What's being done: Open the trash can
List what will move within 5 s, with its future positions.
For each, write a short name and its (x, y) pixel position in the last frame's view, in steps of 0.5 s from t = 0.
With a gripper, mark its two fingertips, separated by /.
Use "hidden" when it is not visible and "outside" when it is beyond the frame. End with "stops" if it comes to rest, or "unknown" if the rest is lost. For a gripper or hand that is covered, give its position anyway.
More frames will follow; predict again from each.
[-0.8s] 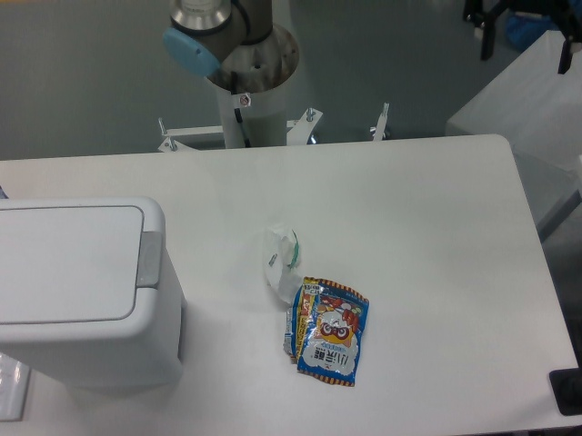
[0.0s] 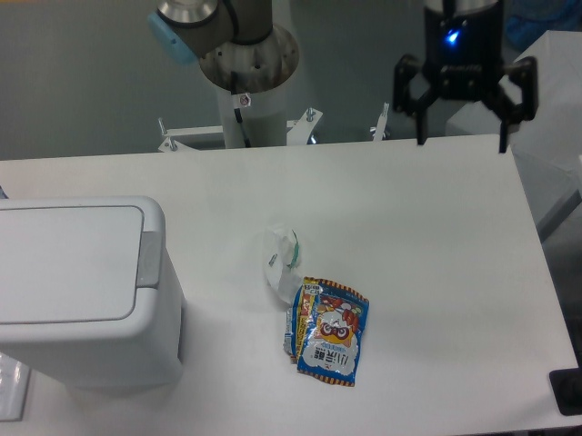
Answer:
gripper: (494, 150)/(419, 145) (438, 188)/(366, 184) (378, 224)/(305, 231) (335, 242)/(263, 250) (292, 260)/(220, 275) (260, 257)/(189, 268) (241, 258)/(170, 267) (239, 261)/(169, 270) (238, 262)/(169, 271) stops

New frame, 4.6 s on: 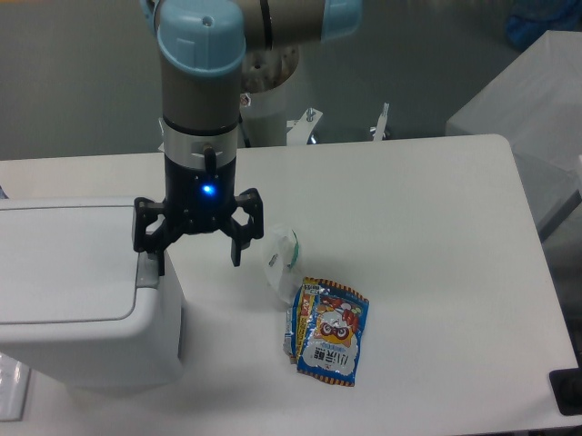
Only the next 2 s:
gripper: (234, 264)/(166, 272) (235, 265)/(166, 273) (235, 266)/(166, 274) (254, 258)/(177, 267) (371, 231)/(293, 246)

